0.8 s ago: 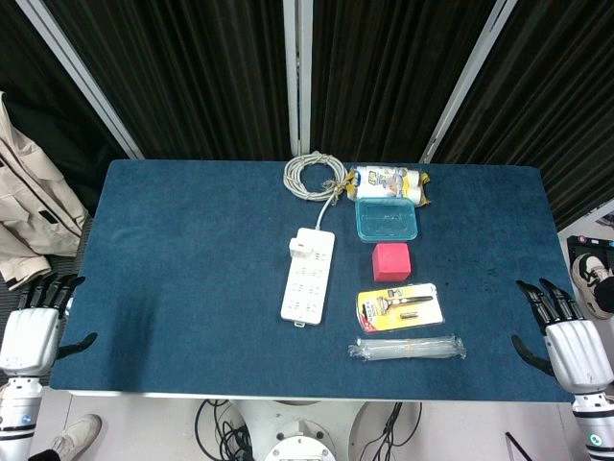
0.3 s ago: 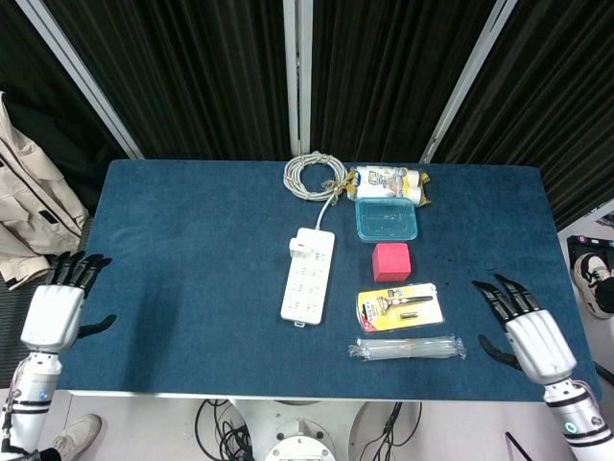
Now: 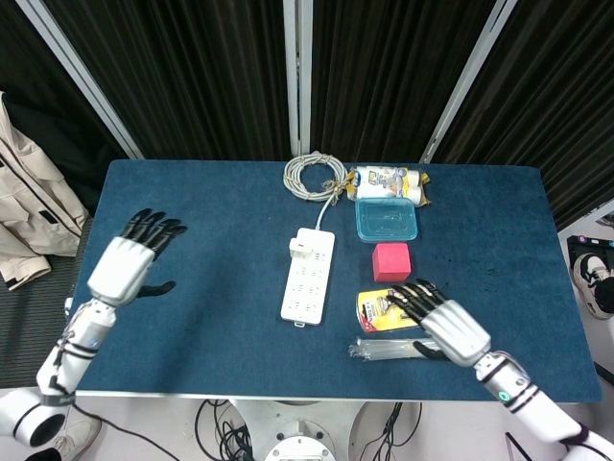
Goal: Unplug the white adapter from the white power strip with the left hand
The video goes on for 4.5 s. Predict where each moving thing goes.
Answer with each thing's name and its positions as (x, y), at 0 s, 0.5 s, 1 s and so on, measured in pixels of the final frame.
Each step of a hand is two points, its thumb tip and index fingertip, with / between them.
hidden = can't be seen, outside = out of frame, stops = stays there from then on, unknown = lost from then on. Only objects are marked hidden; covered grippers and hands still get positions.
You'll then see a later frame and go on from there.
white adapter: (300, 248) (300, 248) (300, 248) (300, 248) (301, 247) (301, 246) (298, 244) (296, 239) (272, 221) (244, 220)
left robot hand: (175, 282)/(187, 228) (258, 264)/(286, 217) (285, 263)/(311, 226) (295, 263)/(315, 235) (301, 259)/(314, 238) (303, 257)/(311, 238) (301, 254)/(306, 236) (298, 250)/(302, 230) (274, 231)/(278, 210) (248, 252)/(266, 205)
right robot hand: (414, 343)/(387, 297) (343, 340)/(311, 300) (326, 340)/(294, 301) (322, 338)/(292, 299) (320, 336)/(291, 297) (319, 334)/(290, 295) (319, 333)/(290, 294) (319, 333)/(291, 294) (323, 326)/(296, 282) (365, 304)/(342, 255)

